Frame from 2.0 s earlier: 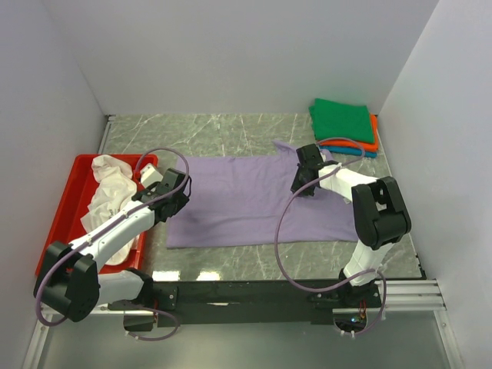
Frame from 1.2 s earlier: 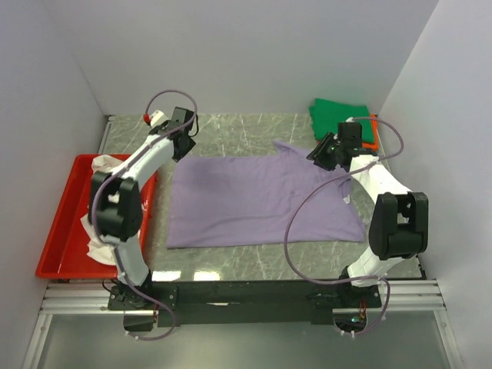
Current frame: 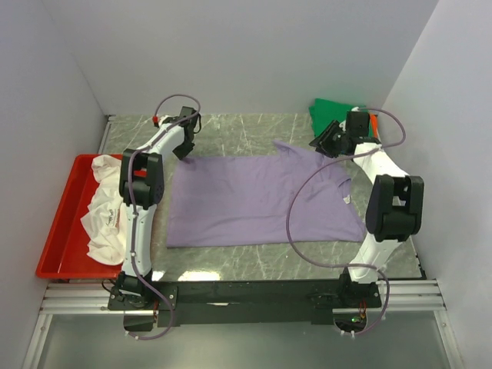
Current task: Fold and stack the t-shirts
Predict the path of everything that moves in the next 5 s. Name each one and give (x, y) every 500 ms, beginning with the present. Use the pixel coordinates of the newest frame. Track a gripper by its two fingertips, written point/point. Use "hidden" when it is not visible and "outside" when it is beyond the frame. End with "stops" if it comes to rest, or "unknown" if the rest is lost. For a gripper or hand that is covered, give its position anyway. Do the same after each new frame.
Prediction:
purple t-shirt: (263, 199) (263, 199) (263, 199) (263, 199) (263, 199) (264, 199) (264, 203) (265, 210) stops
robot's left gripper: (180, 159)/(182, 157) (179, 162)/(179, 162) (178, 163)/(178, 163) (178, 163)/(178, 163) (178, 162)/(178, 162) (175, 157)/(175, 157) (172, 166)/(172, 166) (170, 178)/(170, 178) (170, 185)/(170, 185) (164, 204)/(175, 191) (174, 196)/(185, 185)
robot's right gripper: (311, 144)/(316, 149) (316, 138)/(323, 143) (324, 146)/(332, 149) (325, 152)/(329, 153) (337, 155)/(337, 155) (341, 155)/(341, 155) (350, 161)/(350, 161) (351, 187)/(351, 187) (353, 192)/(353, 192) (348, 198)/(352, 205) (322, 165)/(329, 170)

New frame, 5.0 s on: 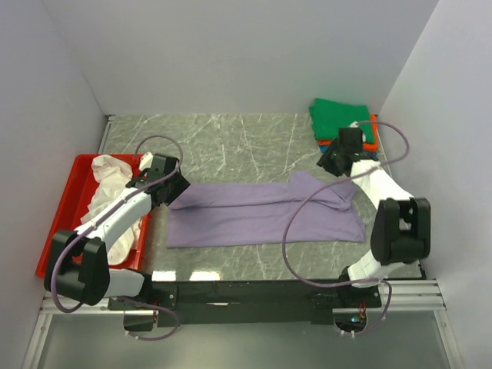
robot's left gripper: (176, 195)/(186, 185) (183, 196)/(194, 187) (185, 198)/(196, 190) (186, 199)/(197, 191) (186, 200)/(197, 193) (195, 200)/(207, 193) (248, 196)/(261, 195) (276, 208)/(288, 209) (285, 214)/(294, 215) (292, 218)/(293, 219) (291, 222)/(291, 222)
robot's right gripper: (319, 164)/(326, 169) (307, 170)/(316, 173) (305, 175)/(308, 176) (306, 179)/(306, 179) (308, 189)/(308, 189) (304, 210)/(307, 212) (313, 193)/(321, 198) (310, 173)/(318, 177) (305, 179)/(312, 182) (309, 186)/(315, 190) (316, 194)/(322, 198)

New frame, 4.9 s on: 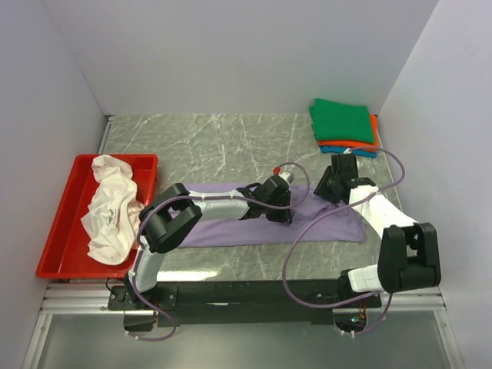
robot's left gripper: (291, 221)/(291, 221) (289, 224)/(289, 224) (289, 225)/(289, 225) (289, 225)/(289, 225) (289, 225)/(289, 225) (286, 220)/(286, 220) (287, 199)/(287, 199) (287, 198)/(287, 198) (285, 212)/(285, 212) (283, 223)/(283, 223) (288, 213)/(288, 213)
robot's right gripper: (315, 193)/(322, 196) (312, 195)/(319, 198) (299, 189)/(306, 194) (300, 190)/(307, 195) (304, 192)/(304, 192) (314, 183)/(314, 183) (325, 192)/(325, 192) (326, 208)/(326, 208) (323, 230)/(323, 230) (322, 242)/(322, 242) (326, 216)/(326, 216)

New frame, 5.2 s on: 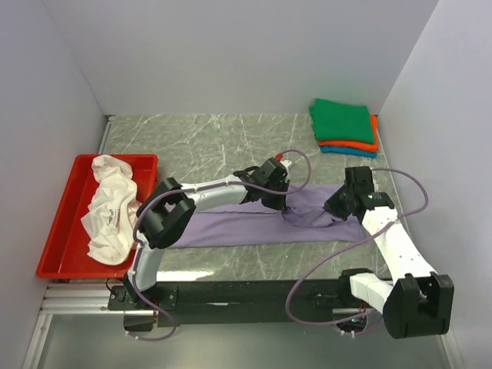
robot's left gripper: (286, 210)/(286, 210) (277, 218)/(279, 219) (271, 221)/(279, 224) (273, 223)/(280, 225) (276, 224)/(280, 225) (278, 225)/(278, 225) (278, 217)/(278, 217) (277, 220)/(277, 220) (288, 206)/(288, 206) (282, 201)/(284, 201) (273, 201)/(283, 199)
robot's right gripper: (326, 208)/(326, 208) (322, 228)/(325, 232) (324, 234)/(331, 242) (322, 250)/(328, 258) (319, 251)/(320, 252) (320, 246)/(320, 246) (319, 244)/(319, 244) (319, 250)/(319, 250) (321, 225)/(321, 225) (331, 210)/(331, 210) (328, 194)/(331, 199)

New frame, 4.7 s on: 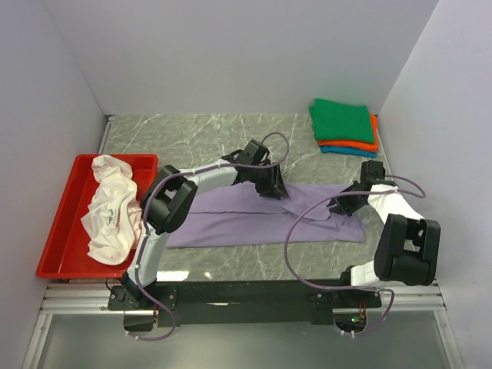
robot's left gripper: (280, 199)/(288, 197) (266, 202)/(275, 201) (283, 219)/(283, 219) (296, 207)/(298, 208) (284, 197)/(287, 196) (286, 198)/(289, 197) (286, 198)/(288, 197) stops
robot's right gripper: (328, 206)/(330, 209) (331, 193)/(334, 198) (325, 212)/(329, 217) (325, 210)/(329, 215) (323, 208)/(327, 212) (323, 205)/(330, 211) (322, 216)/(328, 223) (326, 213)/(326, 213) (326, 196)/(326, 196) (330, 200)/(334, 205) (326, 211)/(332, 217)

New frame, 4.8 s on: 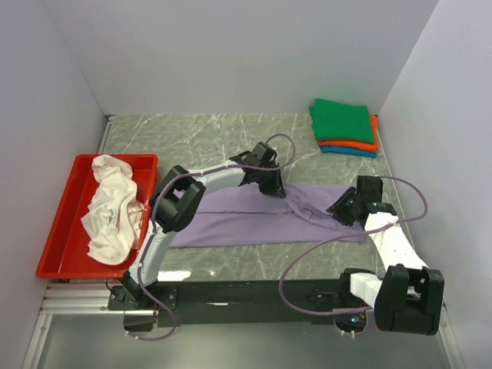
robot's left gripper: (284, 197)/(285, 197) (284, 197)/(285, 197) (284, 197)/(284, 197) (283, 196)/(284, 196) (276, 195)/(284, 195) (282, 200)/(289, 200) (293, 201)/(296, 201) (289, 207)/(290, 207) (288, 207)/(288, 207) (290, 204)/(290, 204) (301, 201)/(301, 201)
robot's right gripper: (328, 210)/(333, 215) (326, 211)/(331, 217) (329, 203)/(329, 203) (329, 197)/(329, 197) (335, 197)/(335, 197) (342, 195)/(342, 195) (341, 195)/(344, 200) (330, 190)/(335, 198) (328, 210)/(333, 218) (332, 210)/(337, 217) (333, 204)/(338, 211)

